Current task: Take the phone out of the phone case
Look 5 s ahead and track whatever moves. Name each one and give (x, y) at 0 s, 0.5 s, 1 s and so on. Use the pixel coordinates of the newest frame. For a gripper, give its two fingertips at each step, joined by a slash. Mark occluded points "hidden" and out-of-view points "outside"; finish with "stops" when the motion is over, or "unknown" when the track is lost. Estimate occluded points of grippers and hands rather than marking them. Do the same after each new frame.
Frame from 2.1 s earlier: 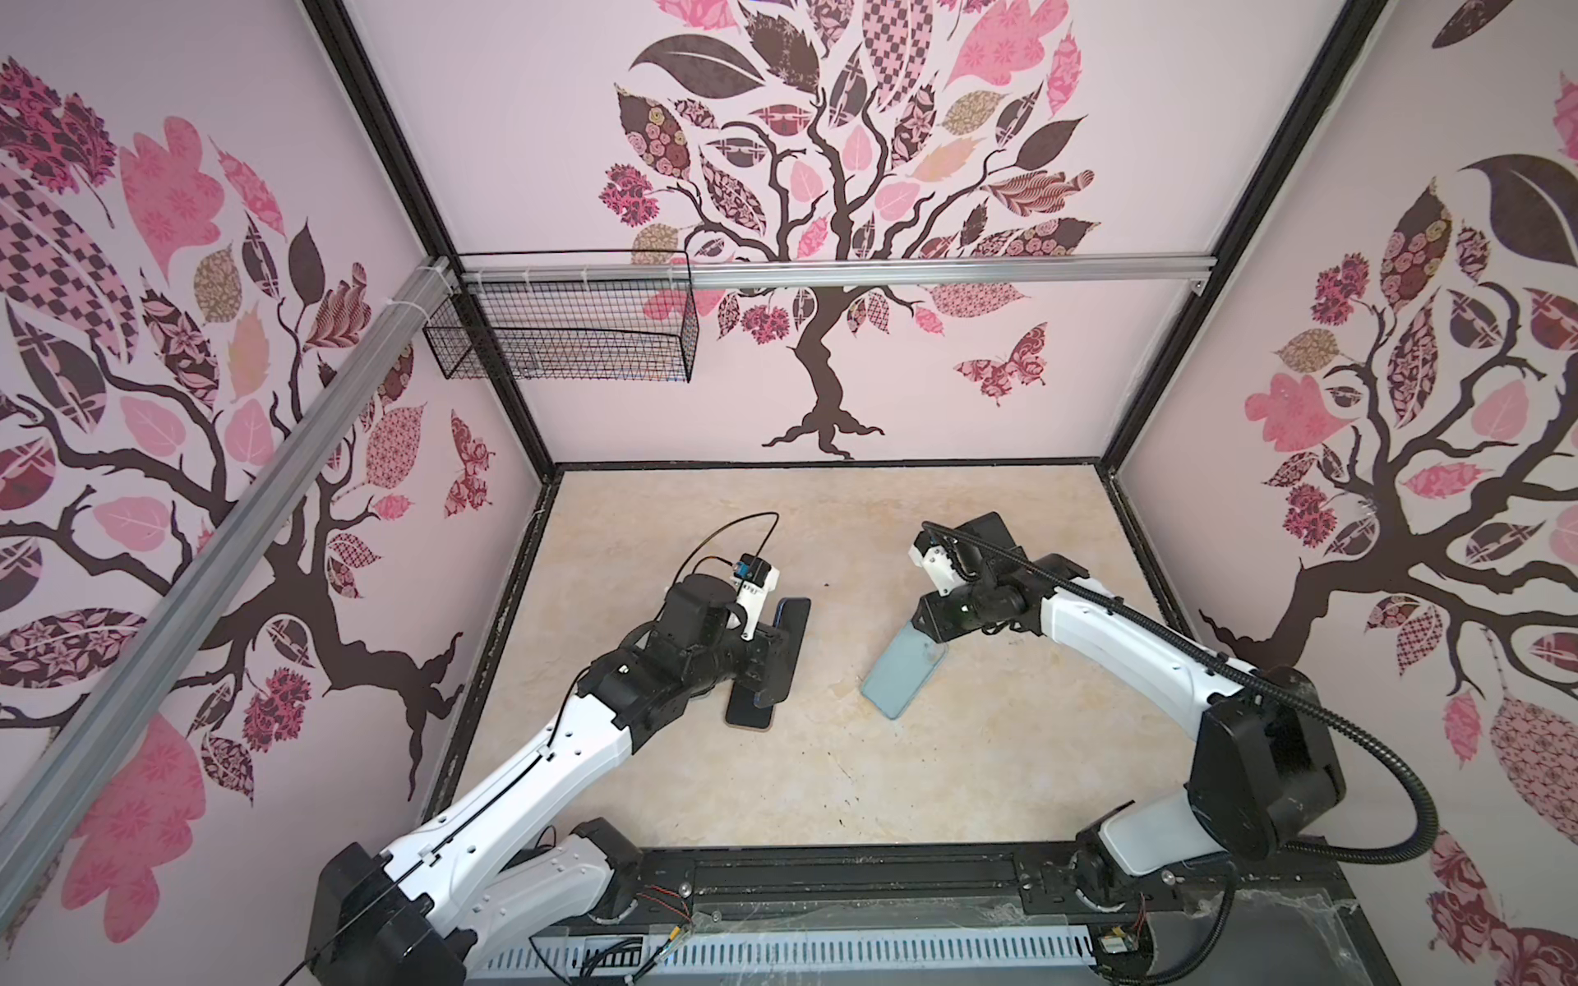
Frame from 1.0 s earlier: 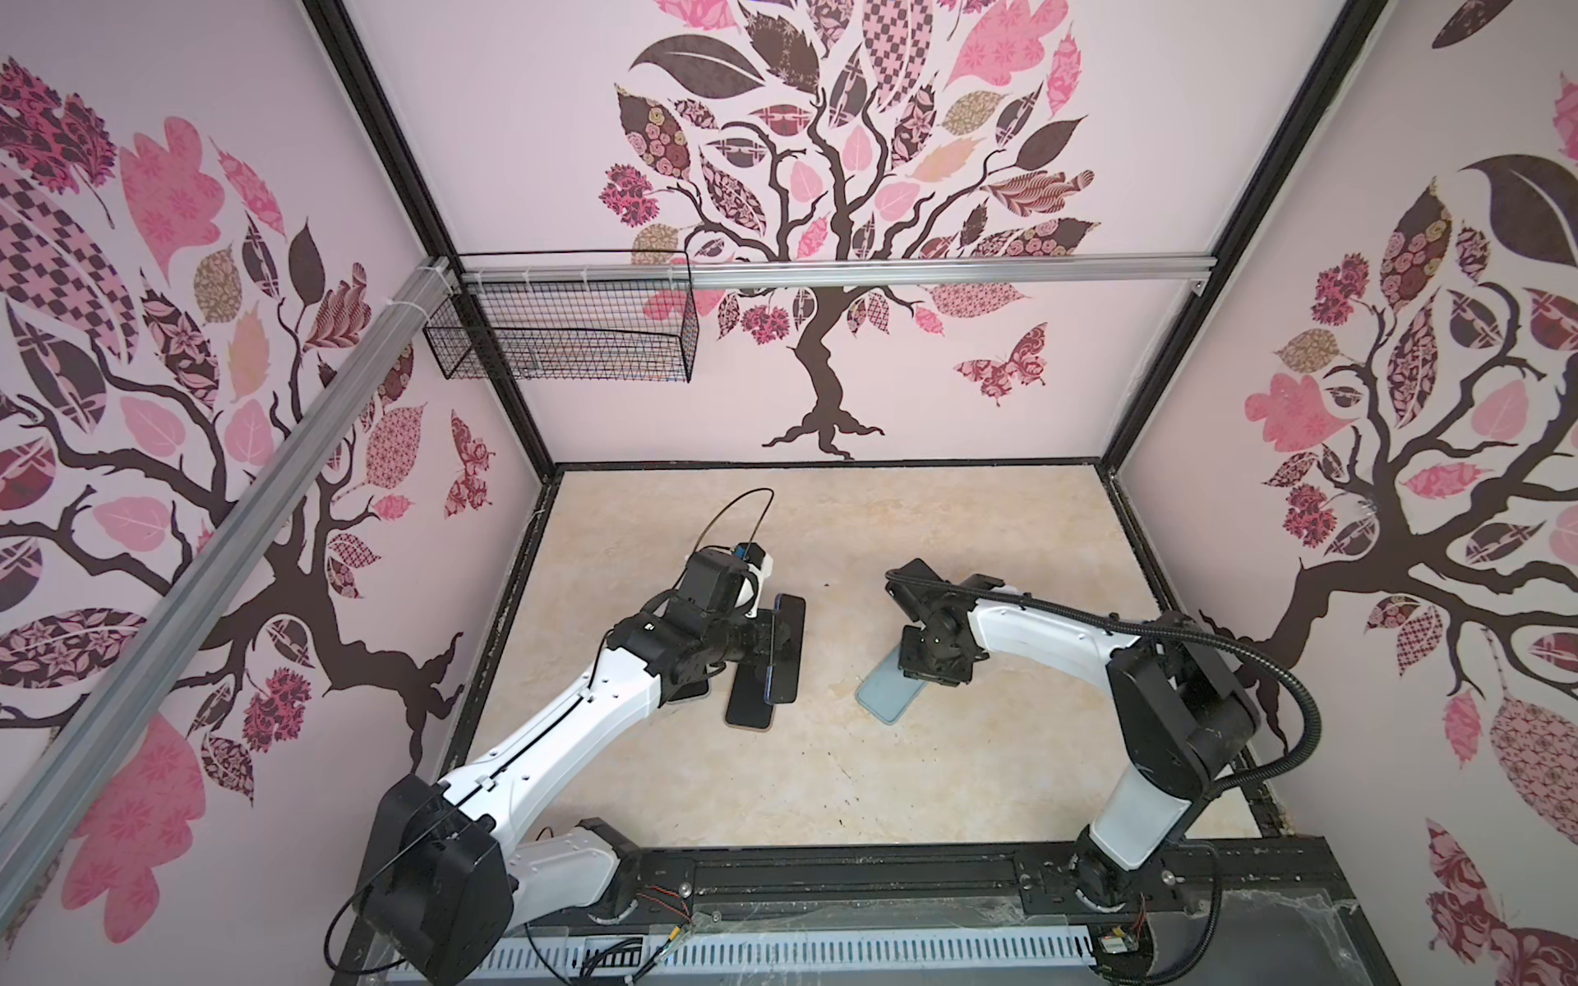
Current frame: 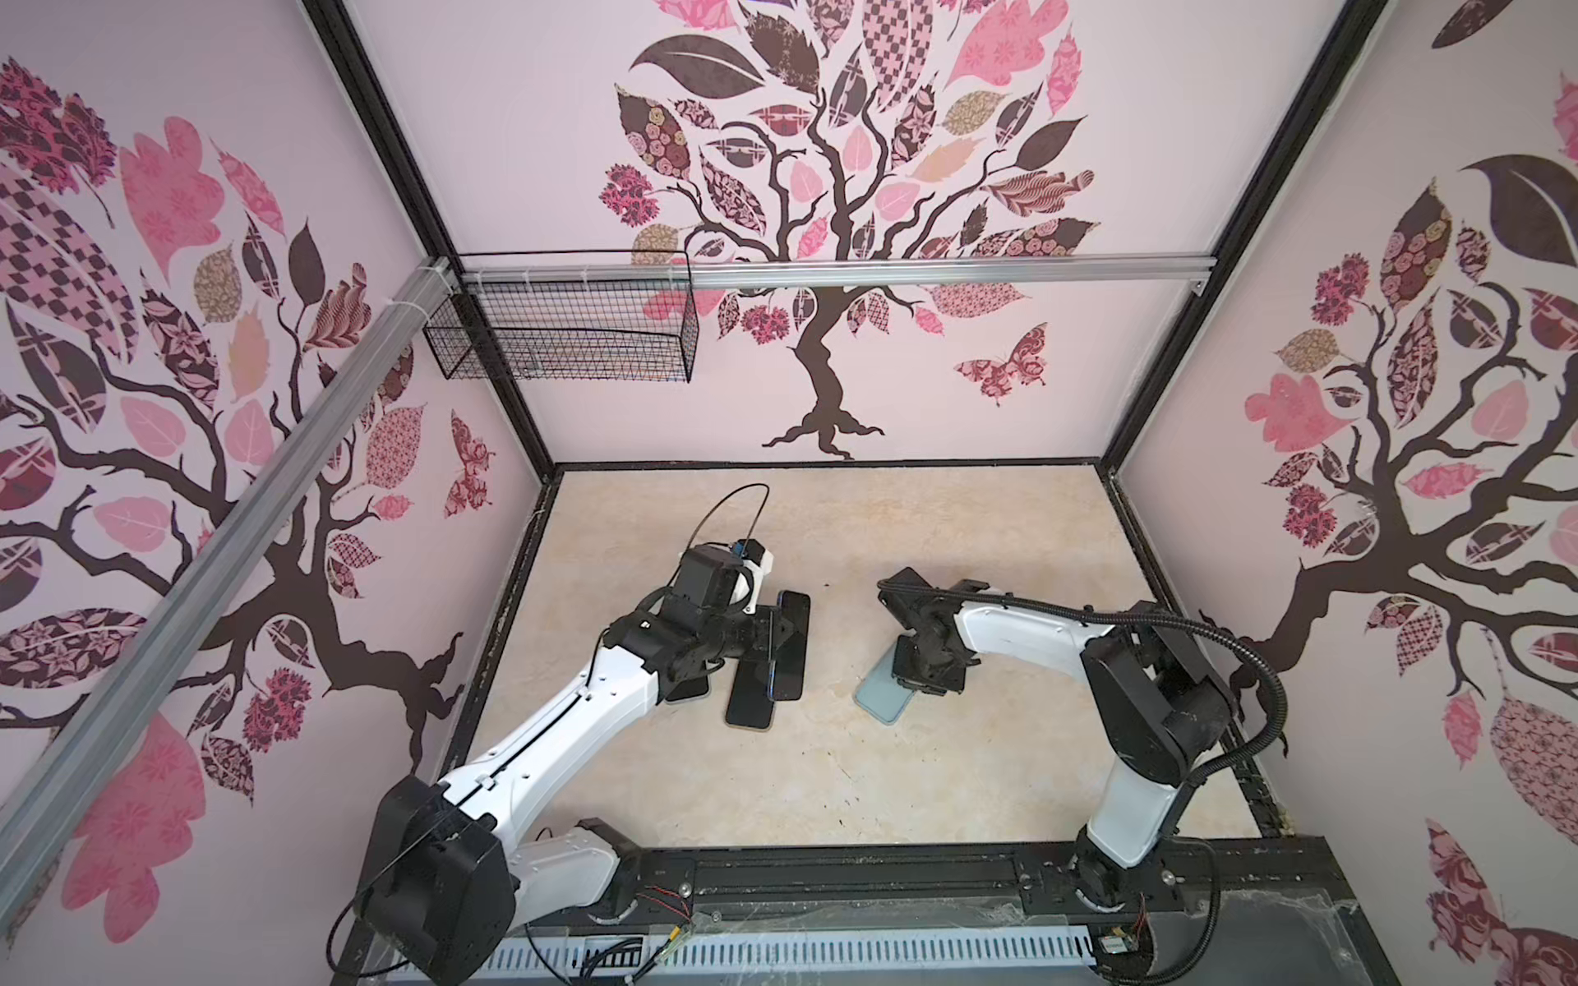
light blue phone case: (895, 678) (903, 647) (926, 588) (921, 575) stops
black phone: (789, 646) (817, 648) (860, 651) (860, 633) (855, 628) (864, 630) (890, 641) (917, 651) (930, 657) stops
robot's left gripper: (786, 627)/(789, 628) (794, 626)/(797, 626) (857, 633)/(860, 633) (851, 609)/(854, 609) (851, 610)/(854, 609) (842, 607)/(845, 607) (879, 636)/(882, 635) (905, 634)/(907, 632) (920, 638)/(922, 637) stops
robot's right gripper: (912, 686)/(923, 689) (925, 679)/(926, 680) (955, 587)/(956, 588) (946, 567)/(947, 567) (941, 561)/(943, 561) (930, 563)/(959, 563) (977, 582)/(1013, 594) (1001, 622)/(1012, 633) (976, 642)/(979, 645) (964, 652)/(965, 653) (960, 655)/(960, 656)

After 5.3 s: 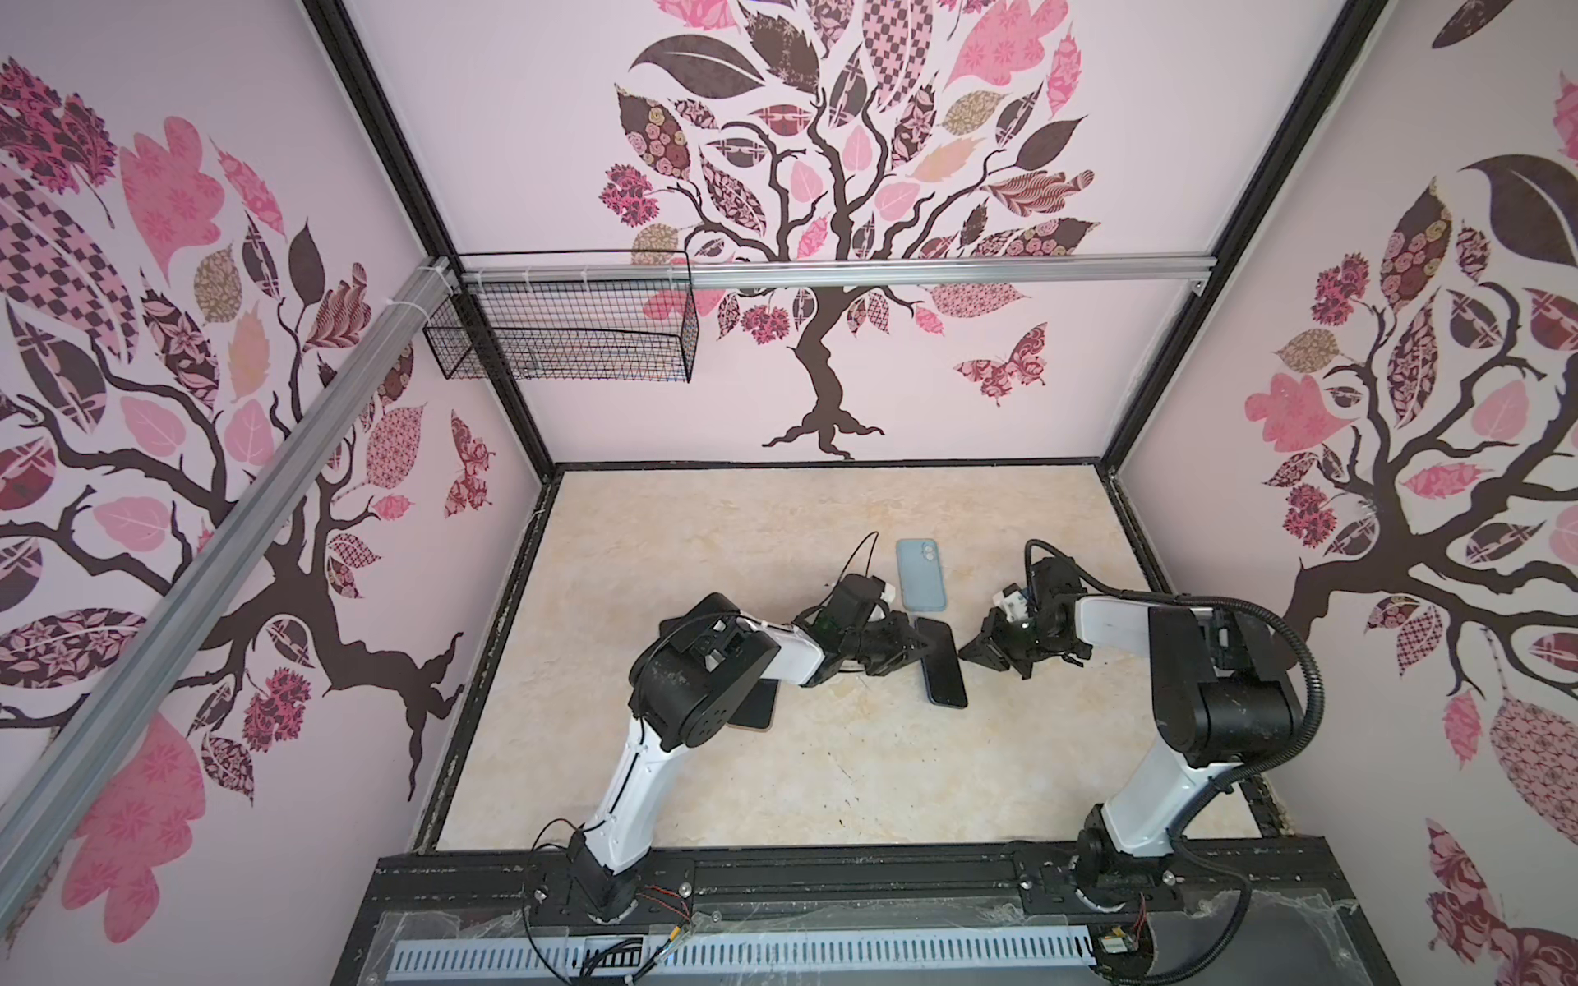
robot's left gripper: (929, 646)/(932, 644) (921, 650)/(935, 639) (904, 647)/(929, 632) (866, 609)/(907, 602) (712, 630)/(760, 624) (651, 685)/(710, 667) (654, 689)/(709, 671) (659, 686)/(709, 671) stops
robot's right gripper: (959, 655)/(960, 656) (962, 654)/(963, 654) (963, 653)/(963, 654) (985, 650)/(986, 651) (920, 614)/(927, 615) (839, 629)/(855, 627) (844, 623)/(869, 620) (845, 626)/(870, 623) (848, 632)/(872, 629) (851, 630)/(881, 626) (875, 613)/(933, 613)

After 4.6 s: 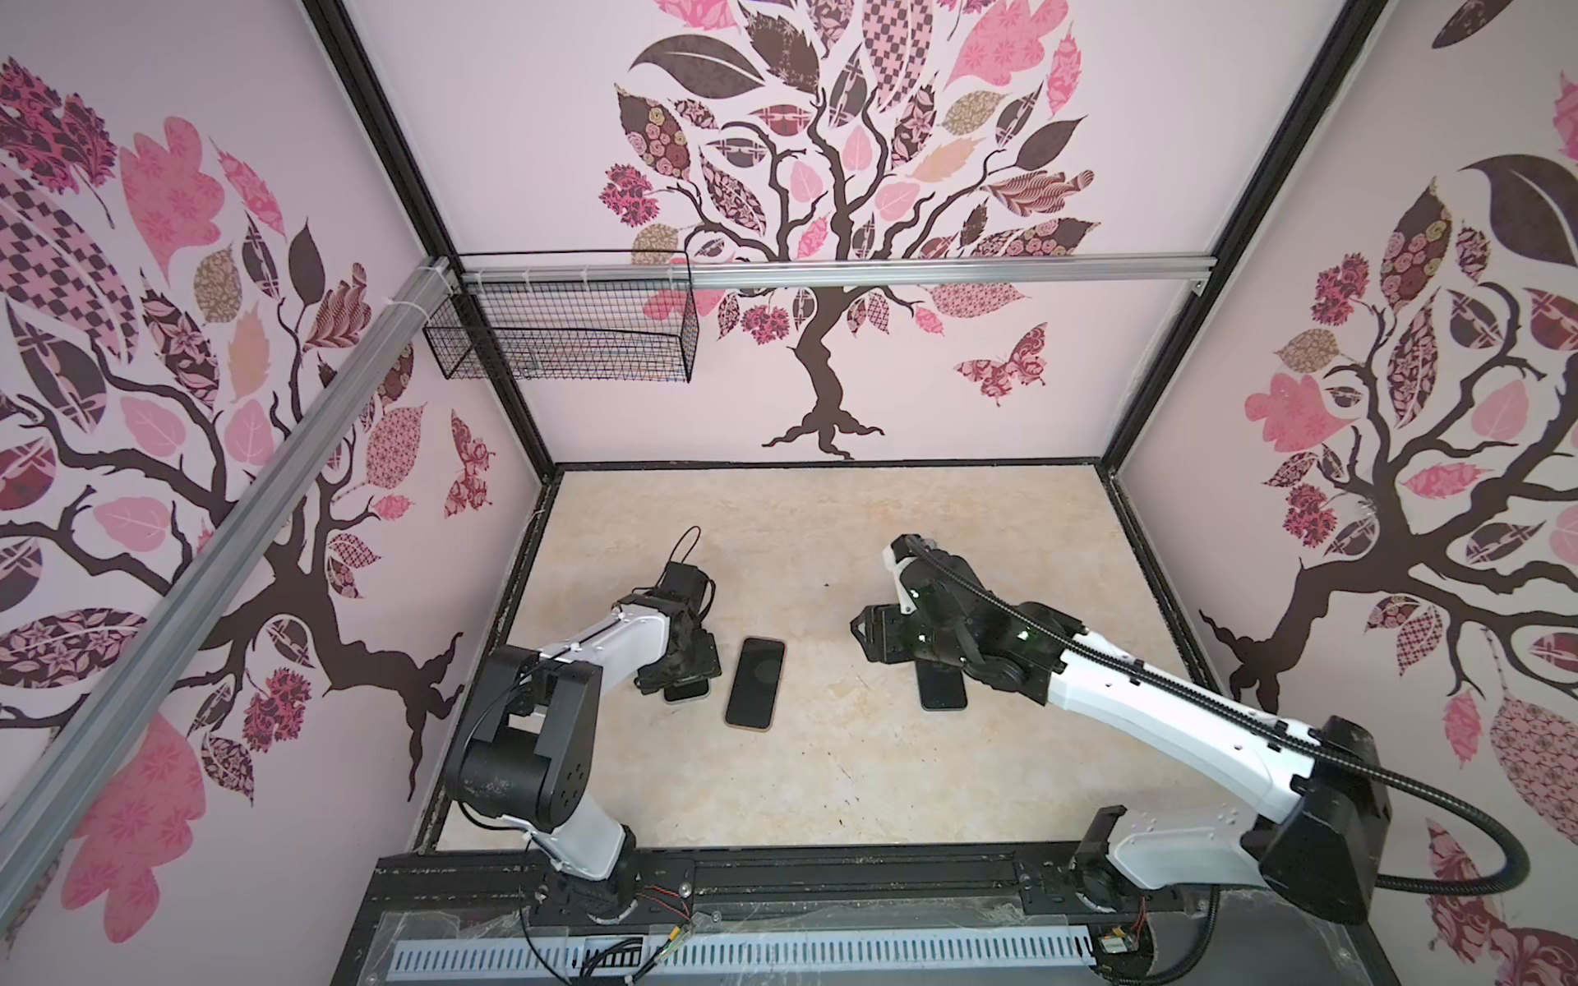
black phone in pale mint case: (683, 656) (683, 654) (717, 640) (761, 647) (801, 656) (810, 658) (811, 658) (811, 658) (811, 658) (817, 658) (834, 658)
robot's left gripper: (664, 679)/(706, 667) (664, 676)/(706, 664) (692, 655)/(734, 648) (749, 656)/(772, 655) (753, 665)/(785, 664) (695, 652)/(737, 637) (694, 656)/(736, 640) (693, 659)/(735, 643) (692, 663)/(735, 648) (699, 670)/(744, 658) (774, 680)/(810, 674)
robot's right gripper: (852, 625)/(890, 621) (882, 619)/(939, 621) (884, 617)/(937, 627) (866, 618)/(900, 642) (844, 644)/(887, 655) (790, 656)/(844, 650) (783, 658)/(837, 649) (780, 663)/(835, 654) (782, 662)/(832, 652) (790, 659)/(833, 651) (823, 648)/(860, 662)

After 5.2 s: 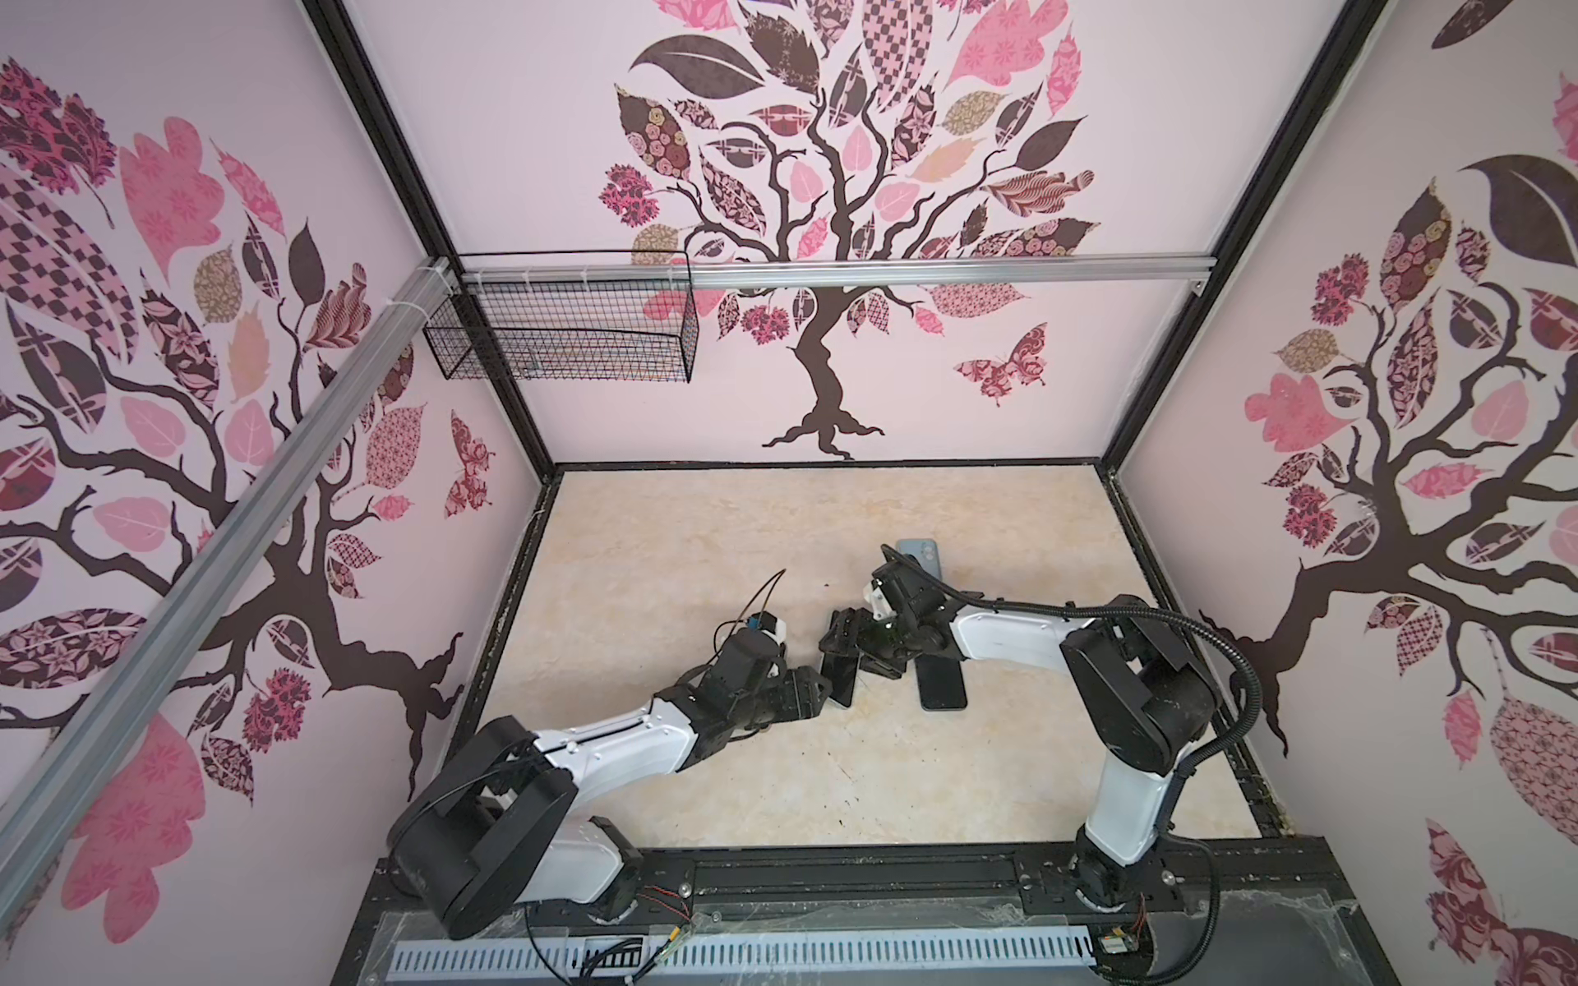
black phone in pale mint case: (841, 658) (841, 658) (837, 646) (843, 627) (859, 624) (867, 663) (868, 665) (864, 668) (859, 669) (852, 665) (845, 659)
robot's left gripper: (795, 691)/(830, 686) (820, 685)/(837, 682) (824, 677)/(828, 677) (827, 646)/(831, 648) (832, 649)/(834, 654) (839, 679)/(839, 685) (834, 680)/(835, 686) (832, 682)/(833, 688) (833, 675)/(835, 681) (825, 669)/(827, 675) (819, 669)/(821, 676)
robot's right gripper: (821, 647)/(855, 665) (820, 647)/(853, 667) (822, 636)/(865, 656) (890, 586)/(935, 578) (894, 618)/(912, 579) (886, 647)/(888, 616) (881, 643)/(881, 623) (877, 640)/(877, 629) (873, 637)/(873, 630) (868, 626)/(869, 621) (871, 612)/(875, 609)

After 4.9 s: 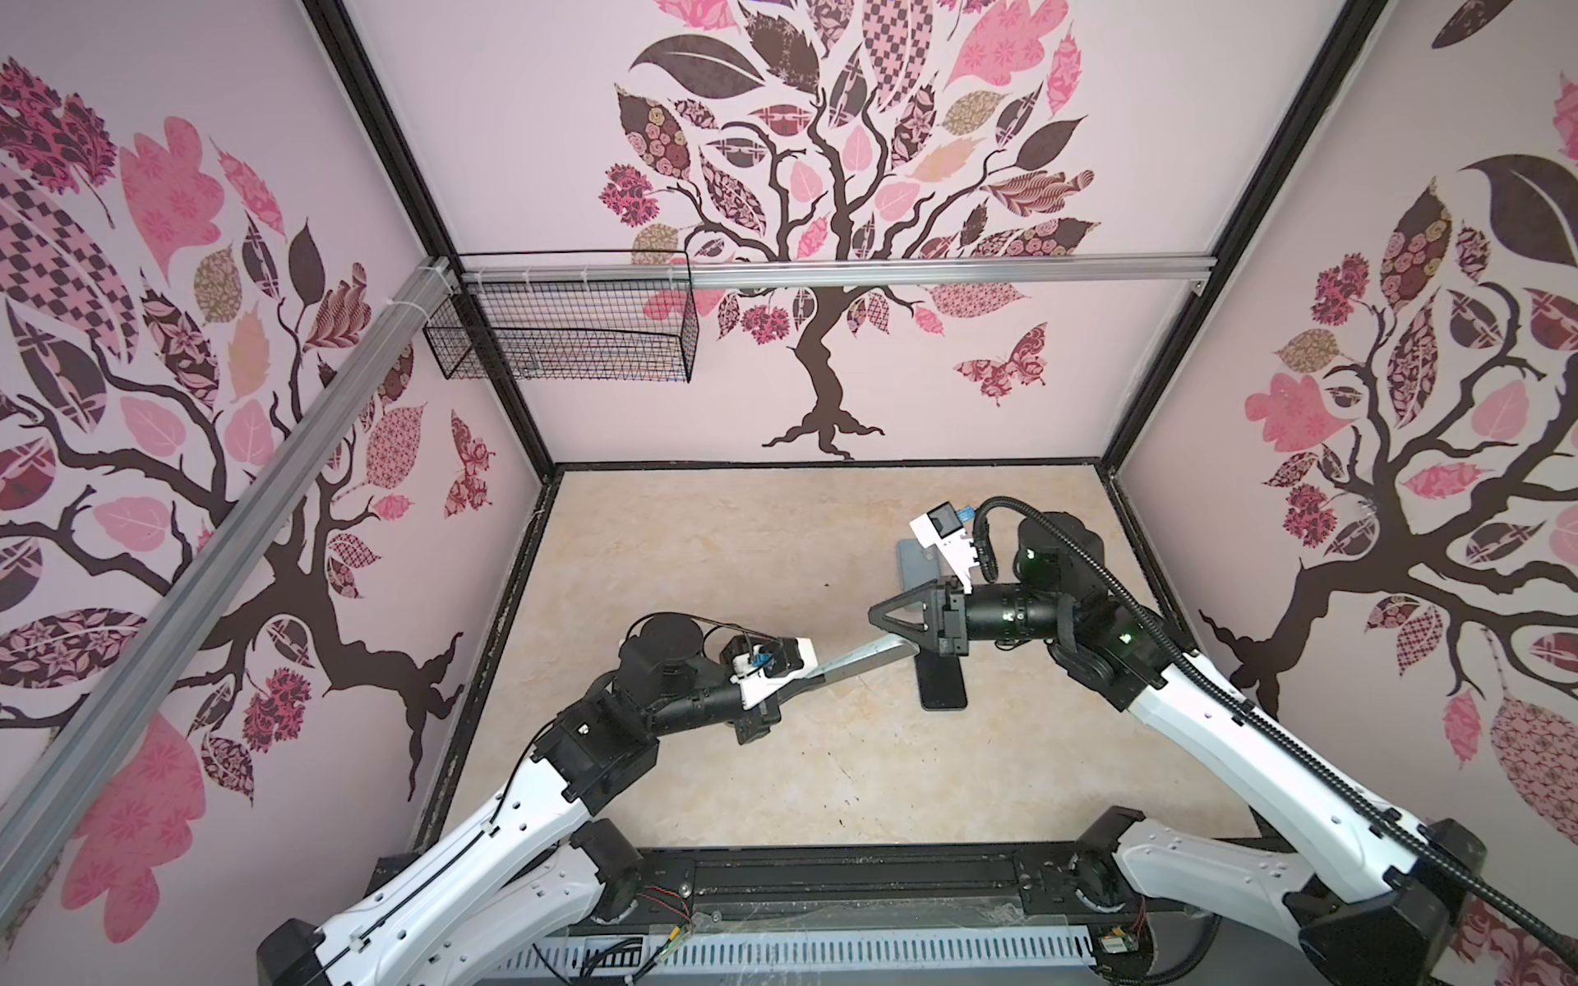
robot's right gripper: (869, 618)/(871, 616) (917, 593)/(934, 577) (924, 649)/(931, 602) (909, 624)/(917, 589) (900, 636)/(902, 600) (888, 638)/(893, 606) (904, 646)/(910, 591) (896, 636)/(904, 587) (894, 633)/(905, 586) (886, 627)/(898, 585) (868, 626)/(880, 589)

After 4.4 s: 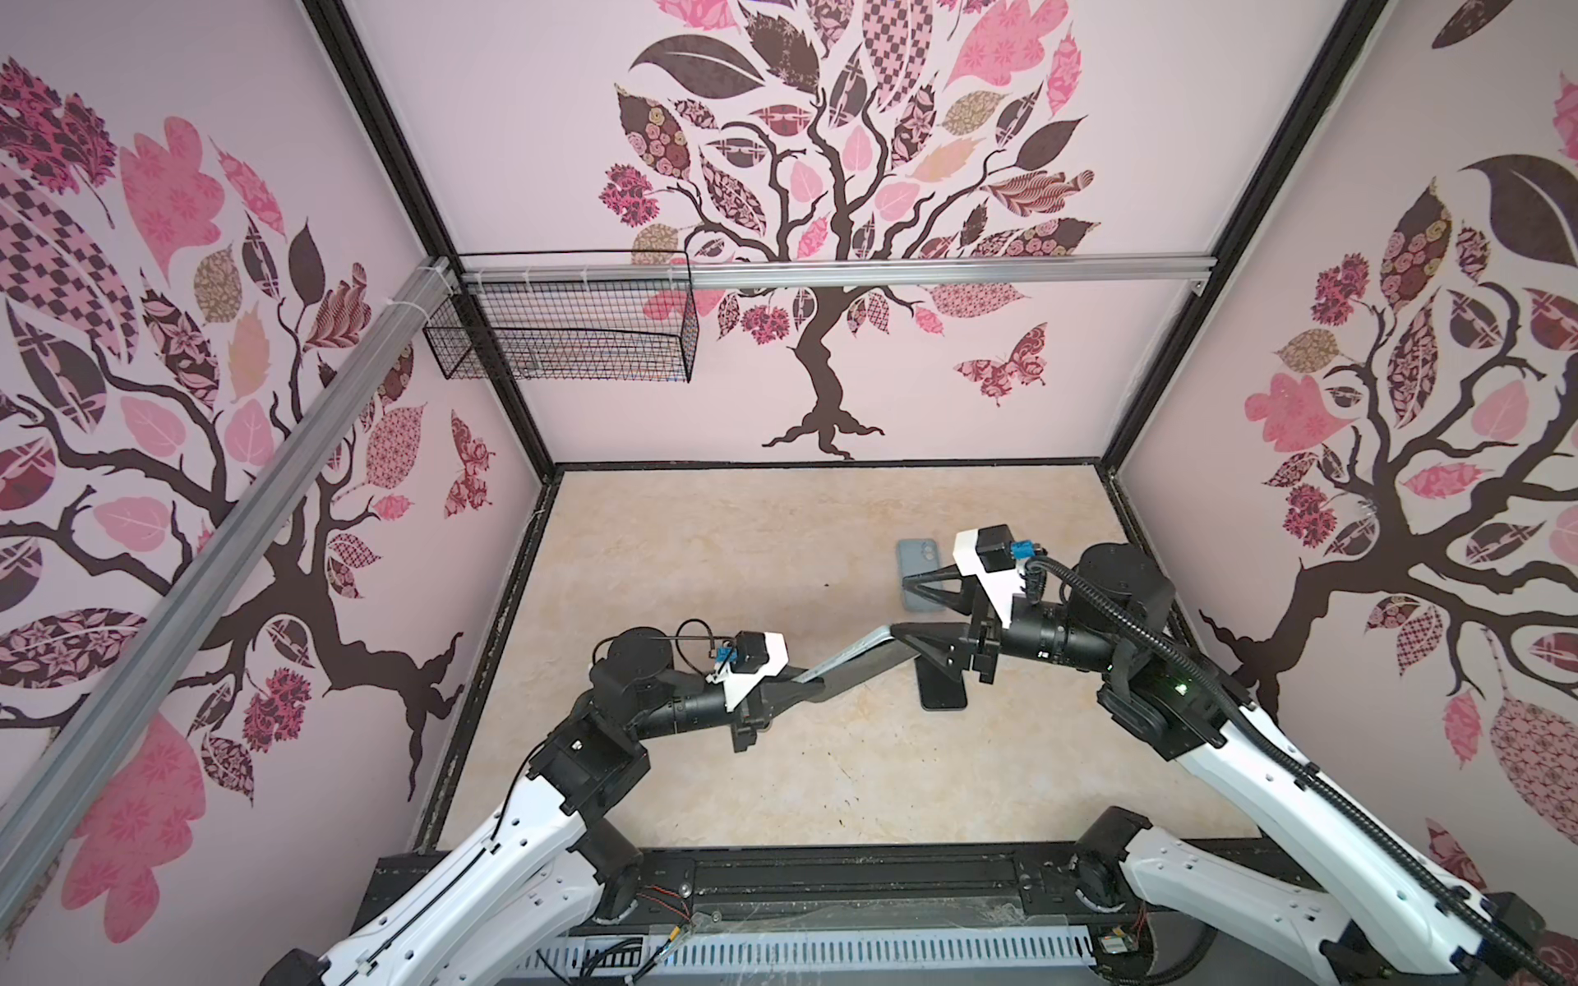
black phone in pale mint case: (851, 663) (848, 671) (846, 679) (847, 680) (849, 679) (851, 678) (851, 675) (853, 688) (854, 693) (858, 707) (836, 643)
robot's left gripper: (823, 680)/(824, 686) (818, 682)/(820, 688) (818, 692)/(819, 698) (822, 692)/(823, 699) (823, 691)/(825, 698) (822, 692)/(823, 699) (818, 693)/(819, 699) (816, 703)/(817, 710) (815, 704)/(817, 710) (822, 713)/(822, 720) (808, 661)/(810, 668)
robot's right gripper: (890, 629)/(901, 585) (872, 624)/(884, 586) (862, 643)/(866, 607) (887, 658)/(883, 612) (898, 651)/(897, 601) (894, 648)/(896, 600) (880, 640)/(885, 599) (876, 653)/(873, 615) (873, 651)/(869, 623) (874, 620)/(880, 604) (891, 608)/(904, 585)

